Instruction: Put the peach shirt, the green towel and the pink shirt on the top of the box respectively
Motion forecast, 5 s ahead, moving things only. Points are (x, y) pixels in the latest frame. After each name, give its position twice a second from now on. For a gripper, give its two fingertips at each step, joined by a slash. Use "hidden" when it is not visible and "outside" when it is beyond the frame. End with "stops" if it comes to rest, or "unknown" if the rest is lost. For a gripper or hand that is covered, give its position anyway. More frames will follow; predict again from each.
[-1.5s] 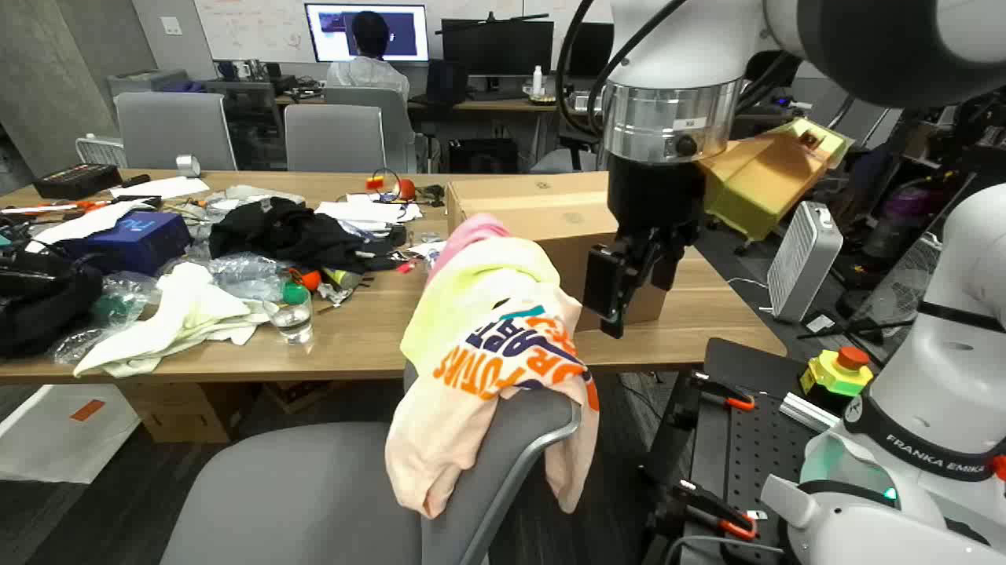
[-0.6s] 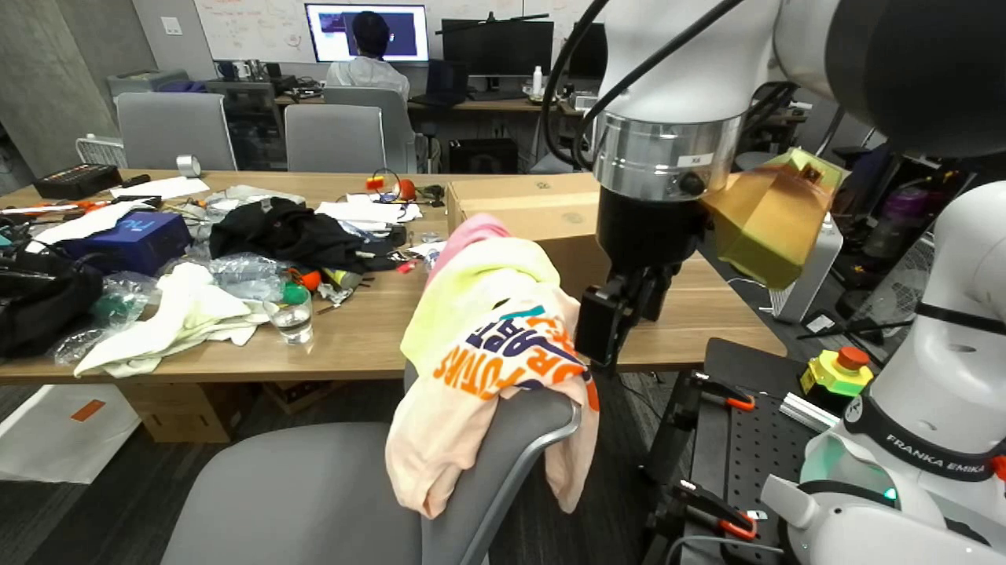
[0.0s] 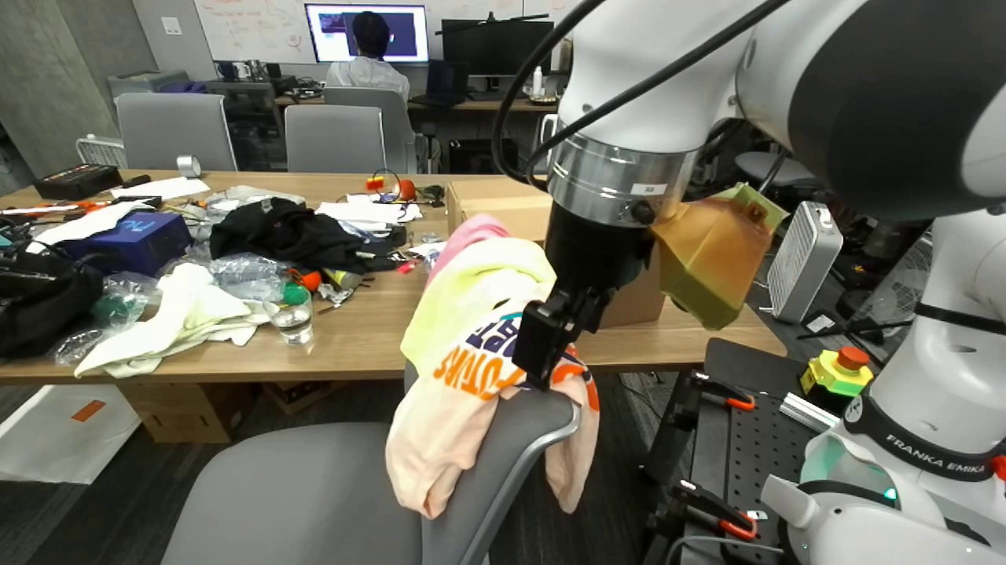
peach shirt with printed lettering: (492, 389) (493, 391) (494, 393) (496, 389) (472, 334) (437, 255) (398, 189) (441, 123) (498, 86) (545, 56) (558, 63)
gripper: (585, 327)/(541, 380) (566, 326)/(520, 378) (554, 337)/(515, 380) (524, 339)/(512, 351) (483, 273)/(475, 278) (430, 134)/(419, 136) (408, 46)/(396, 47) (459, 3)/(450, 3) outside outside outside

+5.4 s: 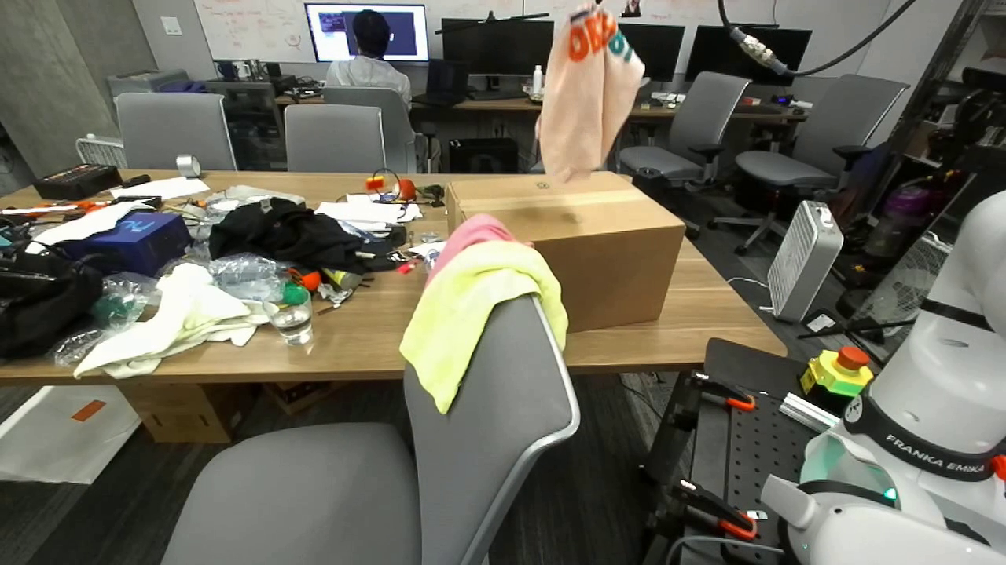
peach shirt with printed lettering: (586, 88) (584, 170) (583, 198) stops
yellow-green towel: (476, 306) (476, 306) (476, 306) (476, 306) (476, 306) (476, 306) (476, 306) (476, 306) (476, 308) (482, 305) (474, 257)
gripper: outside (588, 67)/(544, 62) (544, 141)/(484, 146) (541, 170)/(478, 184) (561, 221)/(504, 251) (573, 257)/(526, 300) (551, 249)/(503, 288) (536, 243)/(491, 279) (527, 253)/(486, 284) (508, 262)/(492, 273) (479, 219)/(472, 222)

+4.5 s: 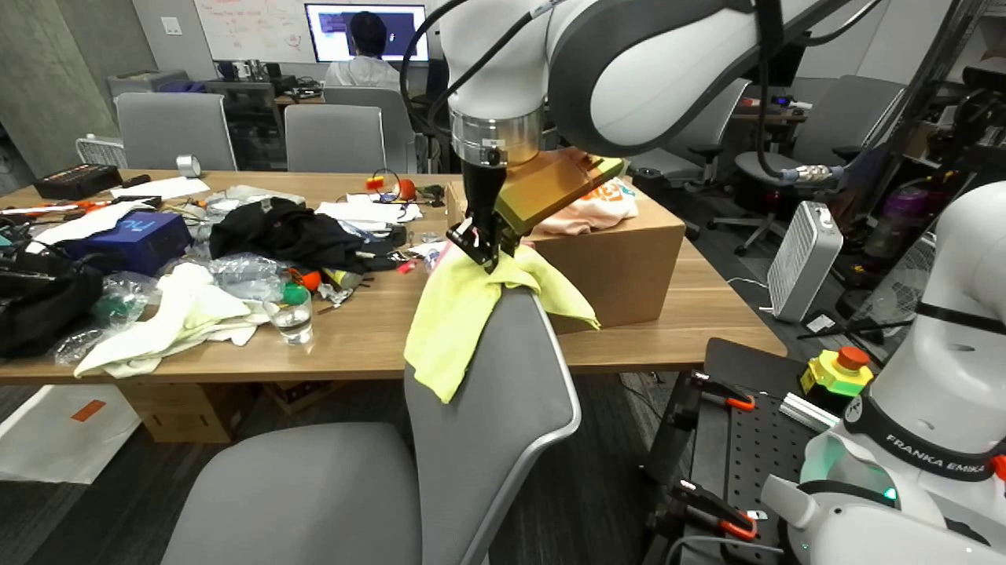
yellow-green towel: (483, 304) (473, 253) (463, 202) (466, 155) (515, 123) (538, 107) (575, 113) (591, 177) (593, 204) stops
gripper: (507, 262)/(492, 272) (476, 212)/(469, 215) (449, 126)/(440, 128) (484, 107)/(476, 109) (536, 82)/(528, 83) (547, 73)/(540, 73) (589, 46)/(576, 43) (612, 56)/(572, 54) (578, 120)/(523, 129) (552, 163)/(493, 180) (537, 201)/(480, 225)

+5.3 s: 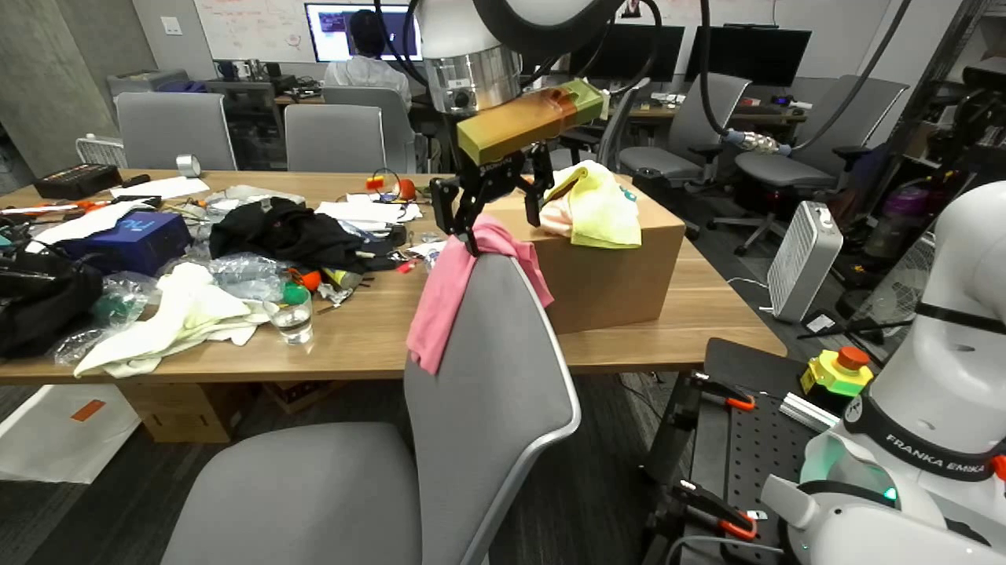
pink shirt: (467, 278) (467, 278) (467, 278) (467, 278) (467, 278) (471, 282) (466, 259) (415, 192) (449, 167) (503, 125) (535, 148)
gripper: (532, 223)/(477, 251) (529, 229)/(476, 258) (524, 231)/(474, 260) (519, 231)/(470, 259) (512, 237)/(479, 257) (495, 245)/(489, 249) (478, 217)/(475, 218) (433, 107)/(429, 108) (461, 85)/(458, 85) (516, 48)/(513, 48) (554, 38)/(552, 38)

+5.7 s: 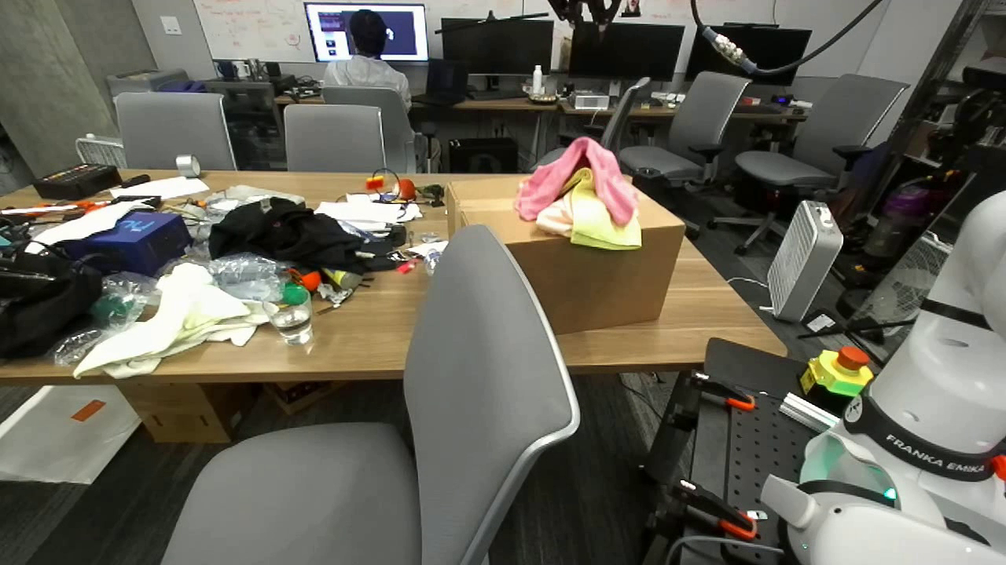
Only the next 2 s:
gripper: (600, 38)/(583, 37) (579, 70)/(533, 72) (579, 104)/(520, 116) (636, 105)/(584, 123) (671, 113)/(637, 131)

